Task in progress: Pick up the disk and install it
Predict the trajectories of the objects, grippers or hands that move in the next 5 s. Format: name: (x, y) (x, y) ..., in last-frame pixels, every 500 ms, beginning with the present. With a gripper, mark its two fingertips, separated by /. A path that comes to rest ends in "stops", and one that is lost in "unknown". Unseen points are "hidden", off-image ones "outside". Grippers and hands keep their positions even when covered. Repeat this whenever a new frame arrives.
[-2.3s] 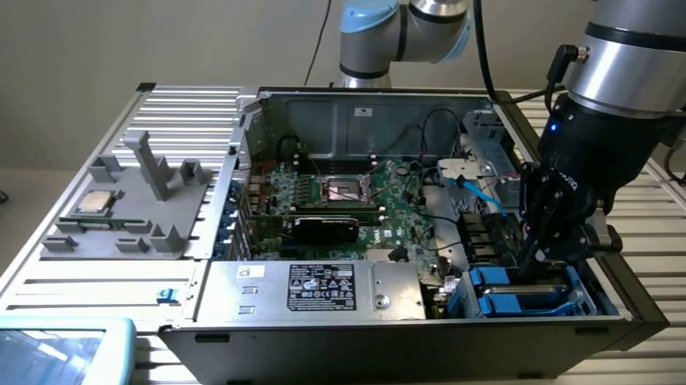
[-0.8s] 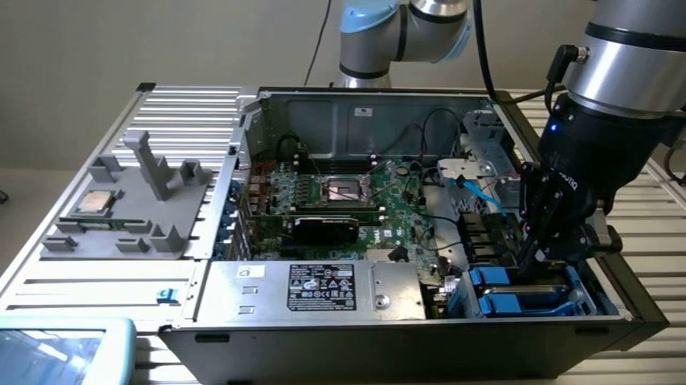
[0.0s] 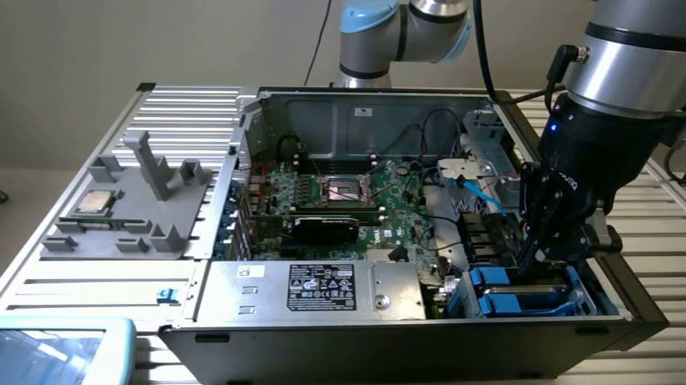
gripper: (531, 272)/(529, 268) (532, 271)/(530, 266) (535, 273)/(529, 262) (535, 273)/(529, 262) (537, 276)/(528, 259) (537, 276)/(527, 259) (539, 278)/(526, 256) (539, 278)/(526, 256) (545, 272)/(531, 249) (554, 260)/(539, 238) (563, 250)/(547, 227)

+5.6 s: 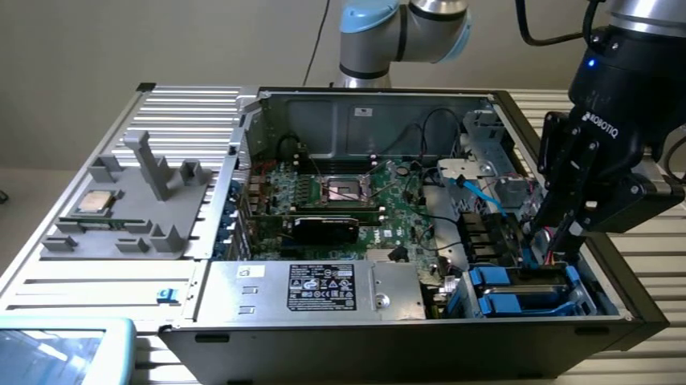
gripper: (563, 249)/(547, 227) (563, 249)/(547, 227) (563, 249)/(547, 227) (563, 250)/(547, 227) (560, 246)/(549, 231) (555, 238)/(554, 238) (555, 238)/(554, 238) (555, 238)/(554, 238) (556, 240)/(556, 240) (558, 244)/(558, 244) (560, 244)/(560, 244)

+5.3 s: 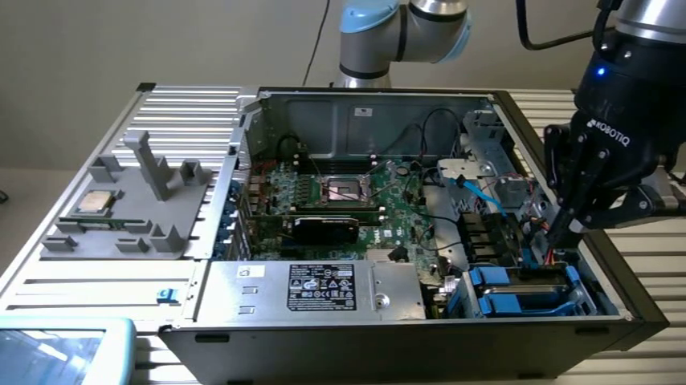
gripper: (562, 244)/(562, 244) (563, 244)/(563, 244) (565, 244)/(565, 244) (568, 244)/(567, 244) (563, 238)/(562, 237) (549, 226)/(548, 225) (543, 221)/(542, 220) stops

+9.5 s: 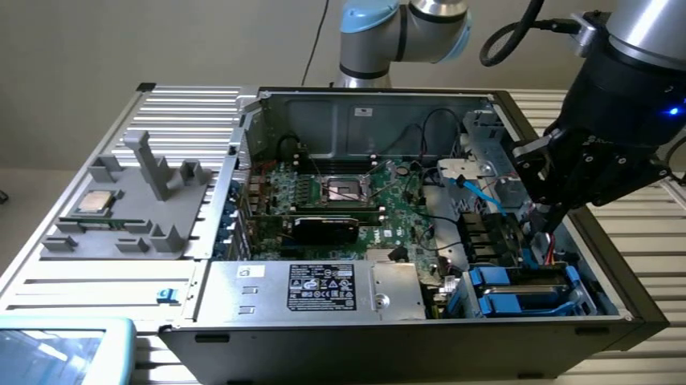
gripper: (542, 226)/(541, 226) (541, 226)/(541, 226) (541, 227)/(541, 227) (549, 242)/(549, 242) (549, 250)/(548, 251) (543, 256)/(542, 256) (542, 257)/(541, 257) (538, 262)/(537, 262) (534, 266)/(534, 266) stops

